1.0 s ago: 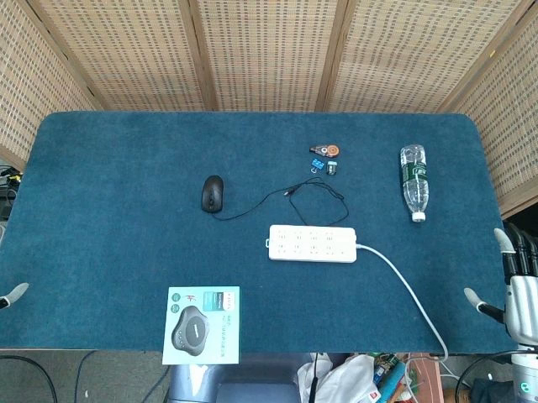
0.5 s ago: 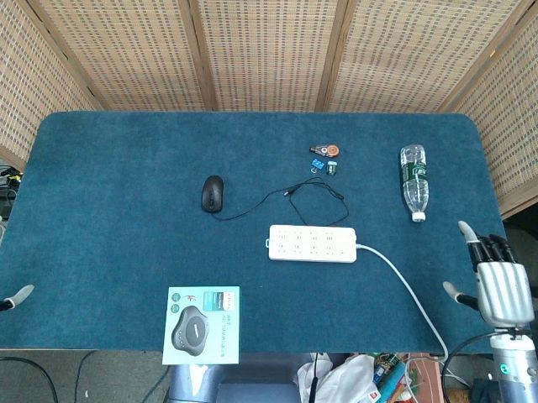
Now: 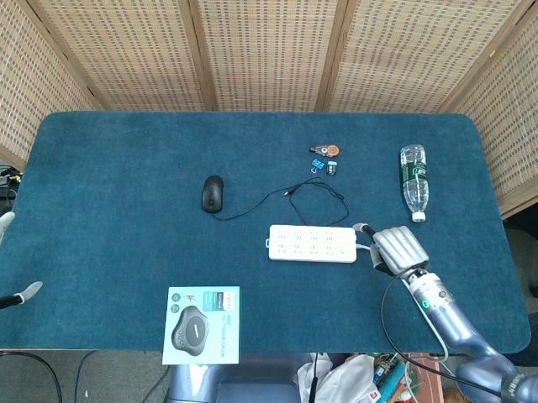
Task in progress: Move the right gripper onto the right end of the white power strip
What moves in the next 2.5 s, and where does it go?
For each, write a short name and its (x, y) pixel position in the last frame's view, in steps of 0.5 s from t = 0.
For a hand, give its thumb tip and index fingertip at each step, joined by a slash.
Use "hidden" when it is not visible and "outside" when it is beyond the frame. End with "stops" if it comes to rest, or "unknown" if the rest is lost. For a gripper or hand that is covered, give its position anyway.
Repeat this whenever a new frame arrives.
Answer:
right robot hand: (373, 248)/(355, 227) (356, 253)/(340, 238) (356, 255)/(342, 242) (356, 254)/(342, 244) (355, 253)/(341, 243) (355, 249)/(342, 233)

